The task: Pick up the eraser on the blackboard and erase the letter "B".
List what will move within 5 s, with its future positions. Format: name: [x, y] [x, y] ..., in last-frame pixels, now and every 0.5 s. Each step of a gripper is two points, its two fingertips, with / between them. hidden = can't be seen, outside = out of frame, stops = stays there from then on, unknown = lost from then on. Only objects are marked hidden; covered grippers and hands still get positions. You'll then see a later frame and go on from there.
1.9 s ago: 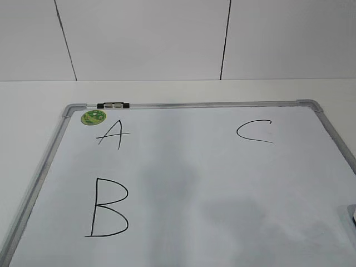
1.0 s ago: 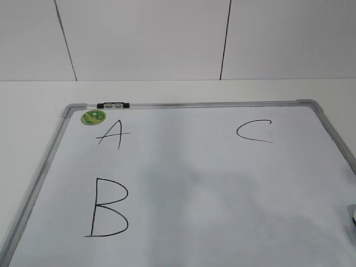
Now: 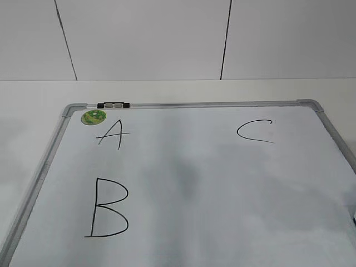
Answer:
robot's left gripper: outside outside [19, 143]/[33, 145] [37, 139]/[51, 141] [50, 156]/[63, 158] [53, 156]/[66, 157] [52, 159]/[63, 160] [55, 159]/[62, 159] [58, 159]/[61, 159] stops

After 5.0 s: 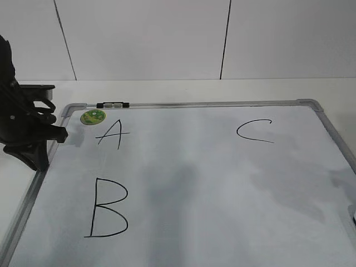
white eraser: [355, 217] [355, 217] [355, 217] [355, 217] [355, 217] [355, 217] [355, 217] [355, 217] [354, 199] [307, 193] [239, 198]
robot's right gripper: outside outside outside outside outside outside outside outside outside [304, 178]/[337, 175] [206, 177]/[232, 162]

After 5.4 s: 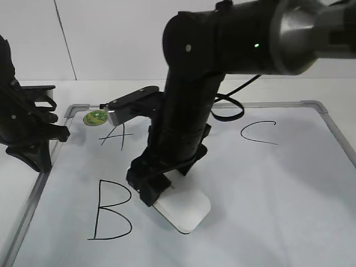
white eraser: [179, 201] [156, 219] [146, 230] [141, 233] stops
robot's right gripper: [148, 201]/[173, 179] [120, 228]/[144, 201] [111, 248]/[133, 215] [104, 257]/[126, 220] [107, 257]/[131, 220] [112, 258]/[136, 220] [108, 252]/[133, 215] [101, 246]/[128, 210] [102, 247]/[129, 211] [100, 248]/[128, 212] [98, 251]/[128, 212]

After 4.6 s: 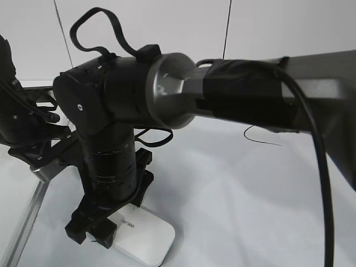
white eraser: [142, 234] [142, 234] [142, 234] [140, 233] [137, 233] [133, 232] [132, 231] [142, 211] [171, 175] [162, 176] [156, 177]
robot's right gripper: [100, 249]/[127, 213] [98, 252]/[128, 213] [102, 251]/[129, 214] [101, 251]/[125, 216] [94, 260]/[115, 224] [101, 254]/[119, 218] [101, 246]/[121, 211] [113, 220]/[136, 192] [146, 176]/[167, 157] [137, 169]/[160, 152] [128, 182]/[152, 163]

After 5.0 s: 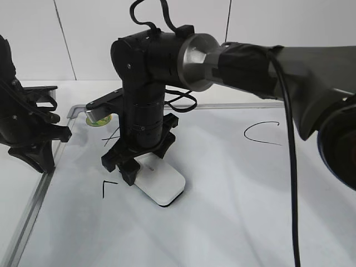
white eraser: [156, 177] [147, 185] [128, 202] [135, 194] [145, 182] [143, 184] [137, 190] [130, 197] [126, 200] [134, 192] [144, 183]
robot's left gripper: [65, 162]/[67, 162] [64, 163]/[66, 163] [64, 163]/[66, 163] [64, 163]/[66, 163] [64, 164]/[66, 164] [64, 164]/[66, 164] [63, 164]/[65, 164] [60, 165]/[62, 164] stops
robot's right gripper: [128, 182]/[152, 163] [119, 188]/[143, 168] [94, 210]/[121, 186] [103, 200]/[130, 178] [122, 181]/[147, 163] [114, 189]/[138, 168] [107, 195]/[132, 174] [98, 203]/[125, 180] [92, 207]/[120, 184] [93, 207]/[120, 184] [116, 186]/[142, 167]

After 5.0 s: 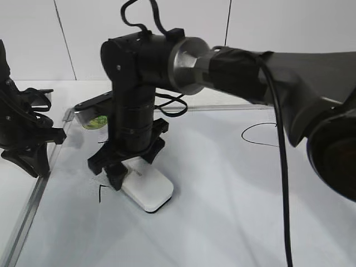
white eraser: [144, 183] [142, 163] [140, 144] [138, 137] [137, 138] [135, 139] [134, 140] [133, 140] [133, 140] [132, 141] [116, 185]
robot's left gripper: [58, 166]/[62, 166] [58, 167]/[62, 167] [56, 167]/[68, 167] [59, 146]/[73, 146] [59, 117]/[72, 116] [70, 121]/[82, 120] [71, 125]/[82, 123] [71, 125]/[81, 124] [72, 130]/[82, 129] [77, 130]/[79, 130] [77, 130]/[79, 130]
robot's right gripper: [116, 186]/[142, 167] [119, 167]/[145, 150] [110, 137]/[138, 121] [104, 135]/[134, 120] [104, 135]/[133, 121] [101, 137]/[131, 122] [100, 137]/[130, 122] [99, 137]/[129, 123] [99, 137]/[129, 123] [99, 138]/[129, 123] [72, 193]/[105, 168]

